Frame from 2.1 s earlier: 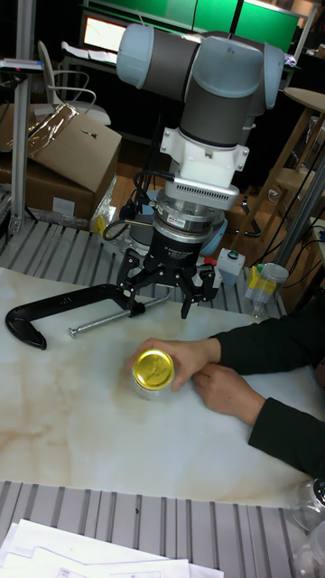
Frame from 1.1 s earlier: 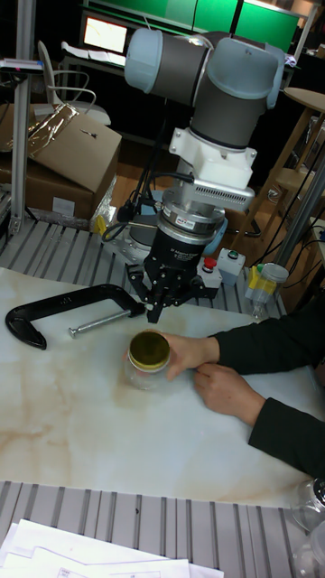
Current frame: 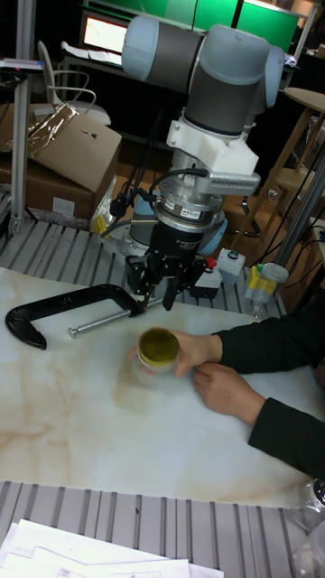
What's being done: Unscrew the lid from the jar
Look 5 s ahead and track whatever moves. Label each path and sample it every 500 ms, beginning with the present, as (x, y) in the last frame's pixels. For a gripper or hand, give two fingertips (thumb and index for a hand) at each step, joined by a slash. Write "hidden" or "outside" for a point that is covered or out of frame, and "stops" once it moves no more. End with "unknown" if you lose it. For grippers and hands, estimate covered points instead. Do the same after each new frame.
clear glass jar: (155, 368) (166, 374) (167, 375) (160, 365) (145, 344) (141, 335) (143, 339) (152, 358) (147, 353) (142, 348) (142, 348)
gold jar lid: (158, 348) (168, 356) (169, 356) (161, 346) (145, 323) (140, 314) (144, 319) (156, 341) (152, 335) (147, 330) (146, 330)
black two-finger gripper: (141, 314)/(168, 310) (136, 316)/(178, 307) (136, 320)/(181, 310) (137, 325)/(183, 314) (138, 333)/(184, 321) (137, 334)/(183, 323) (134, 332)/(179, 321) (126, 329)/(172, 316) (126, 334)/(170, 321) (125, 339)/(169, 325) (125, 338)/(170, 324)
human hand on the left: (179, 376)/(131, 357) (188, 384)/(138, 368) (189, 385)/(139, 370) (181, 374)/(134, 362) (167, 357)/(125, 344) (162, 351)/(123, 335) (165, 353)/(124, 338) (175, 369)/(127, 352) (169, 365)/(122, 348) (163, 362)/(118, 343) (162, 362)/(118, 343)
human hand on the right: (198, 366)/(194, 375) (204, 371)/(194, 384) (204, 372)/(194, 384) (202, 369)/(191, 377) (201, 361)/(190, 367) (202, 359)/(187, 363) (201, 361)/(183, 361) (207, 356)/(187, 364) stops

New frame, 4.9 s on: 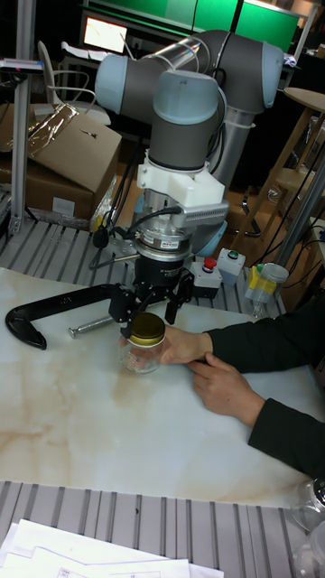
clear glass jar: (142, 348) (142, 347) (142, 345) (142, 344) (142, 342) (143, 340) (142, 340) (141, 340) stops
gold jar lid: (146, 330) (147, 328) (149, 327) (149, 326) (149, 324) (149, 321) (149, 321) (148, 321) (147, 322) stops
black two-finger gripper: (125, 338)/(170, 324) (126, 336)/(168, 323) (127, 333)/(167, 322) (128, 332)/(166, 321) (128, 329)/(165, 319) (128, 327)/(164, 317) (128, 326)/(164, 317) (128, 328)/(161, 315) (129, 330)/(160, 314) (129, 332)/(157, 313) (130, 334)/(155, 313)
human hand on the left: (162, 362)/(118, 343) (162, 361)/(119, 342) (162, 361)/(119, 340) (162, 360)/(119, 339) (161, 358)/(118, 337) (161, 355)/(118, 335) (161, 355)/(118, 335) (160, 356)/(118, 335) (159, 357)/(118, 336) stops

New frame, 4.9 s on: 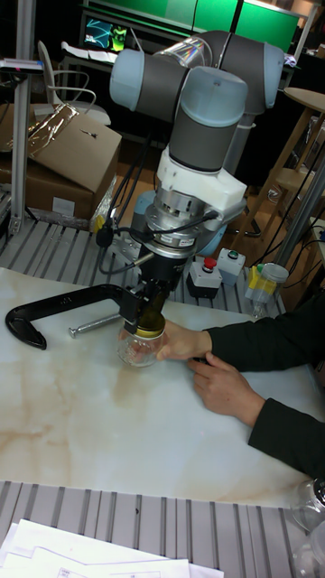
clear glass jar: (140, 342) (140, 343) (139, 344) (139, 346) (139, 349) (139, 350) (141, 352) stops
gold jar lid: (146, 323) (144, 324) (143, 325) (142, 327) (142, 329) (142, 330) (144, 332) (145, 332) (145, 332) (147, 335) (148, 335)
black two-finger gripper: (130, 333)/(156, 313) (131, 335)/(153, 313) (132, 337)/(149, 314) (134, 340)/(146, 315) (136, 343)/(145, 317) (137, 345)/(143, 317) (142, 347)/(143, 319) (143, 347)/(143, 319) (144, 347)/(143, 319) (145, 351)/(143, 319) (145, 351)/(143, 318)
human hand on the left: (158, 358)/(119, 338) (158, 359)/(118, 339) (158, 360)/(118, 341) (157, 362)/(118, 343) (157, 364)/(118, 345) (157, 365)/(118, 346) (159, 368)/(120, 347) (159, 368)/(121, 347) (159, 368)/(121, 347) (159, 370)/(122, 344) (159, 370)/(122, 343)

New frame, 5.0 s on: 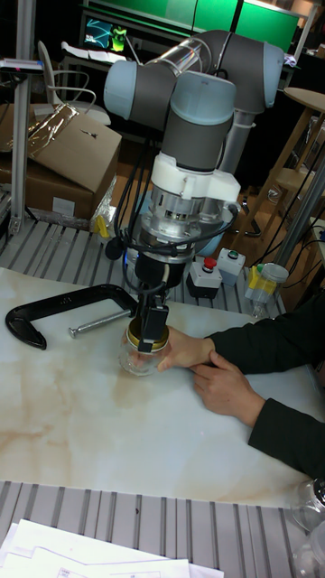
clear glass jar: (143, 352) (143, 351) (143, 348) (137, 340) (134, 335) (135, 334) (136, 334) (136, 333) (136, 332) (138, 330) (142, 329)
gold jar lid: (148, 335) (147, 332) (145, 329) (140, 320) (137, 315) (139, 315) (140, 314) (141, 313) (142, 313) (144, 311) (147, 310)
black two-finger gripper: (145, 351)/(143, 318) (146, 348)/(149, 316) (146, 345)/(155, 314) (142, 338)/(166, 311) (139, 334)/(173, 309) (134, 331)/(171, 310) (129, 328)/(169, 310) (127, 326)/(165, 309) (124, 323)/(159, 309) (125, 321)/(158, 307) (128, 319)/(160, 304)
human hand on the left: (159, 370)/(122, 343) (161, 367)/(120, 344) (162, 363)/(119, 344) (157, 354)/(115, 336) (154, 348)/(113, 331) (155, 347)/(113, 330) (156, 347)/(113, 329) (155, 346)/(113, 327) (153, 346)/(113, 325) (156, 344)/(114, 325) (161, 342)/(117, 326)

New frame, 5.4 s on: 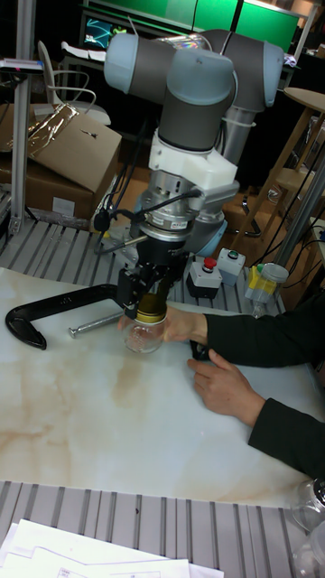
clear glass jar: (145, 328) (145, 331) (145, 334) (143, 335) (141, 335) (136, 341) (128, 350) (123, 354) (123, 351) stops
gold jar lid: (149, 308) (150, 311) (150, 314) (153, 313) (155, 311) (164, 318) (178, 330) (188, 345) (190, 362) (186, 387) (182, 406)
black two-finger gripper: (131, 318)/(161, 302) (137, 324)/(158, 302) (143, 329)/(155, 303) (149, 328)/(153, 302) (156, 327)/(152, 301) (161, 332)/(164, 308) (163, 340)/(186, 322) (166, 353)/(200, 338) (169, 370)/(203, 354) (171, 375)/(210, 355) (174, 371)/(211, 354)
human hand on the left: (165, 340)/(119, 327) (164, 344)/(120, 327) (162, 348)/(121, 327) (160, 352)/(122, 328) (158, 355)/(123, 330) (152, 361)/(119, 336) (143, 369)/(112, 344) (138, 372)/(110, 345) (139, 368)/(116, 339) (202, 347)/(197, 336) (243, 347)/(239, 345)
human hand on the right: (210, 350)/(188, 362) (210, 350)/(188, 362) (210, 350)/(188, 362) (210, 351)/(188, 362) (209, 352)/(188, 361) (208, 352)/(187, 362) (208, 353)/(187, 363) (209, 353)/(188, 365) (211, 352)/(190, 367) (221, 357)/(207, 373) (269, 383)/(260, 399)

